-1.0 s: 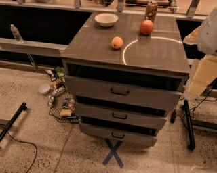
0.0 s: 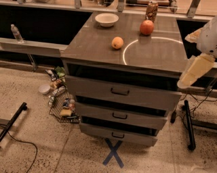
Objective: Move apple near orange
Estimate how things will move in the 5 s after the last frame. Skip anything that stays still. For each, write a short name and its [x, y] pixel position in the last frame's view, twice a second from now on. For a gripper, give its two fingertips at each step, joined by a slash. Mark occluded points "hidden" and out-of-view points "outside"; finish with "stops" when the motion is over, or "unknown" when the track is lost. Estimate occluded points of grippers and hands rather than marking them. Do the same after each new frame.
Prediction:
robot gripper: [181, 86]/[185, 39] [175, 75]/[191, 37] [168, 63]/[192, 36] [159, 54]/[187, 34] [152, 46]/[179, 32] [144, 39]/[170, 29] [140, 34]/[163, 27] [139, 33]/[161, 26] [137, 33]/[157, 26] [138, 31]/[155, 25] [139, 29]/[152, 24]

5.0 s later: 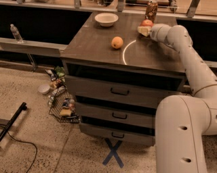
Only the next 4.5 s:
red apple: [147, 27] [147, 27] [147, 28] [141, 33] [135, 38] [130, 42] [126, 44] [124, 45] stops
orange: [117, 43] [117, 43] [117, 43] [117, 43] [117, 43] [116, 42] [113, 41] [110, 41] [108, 41] [114, 42]
robot gripper: [139, 29]/[152, 24] [139, 30]/[152, 24] [140, 32]/[153, 24] [134, 38]/[147, 29] [129, 43]/[141, 33] [123, 48]/[135, 36] [119, 50]/[131, 37] [118, 53]/[132, 38] [123, 56]/[142, 41] [134, 56]/[156, 43]

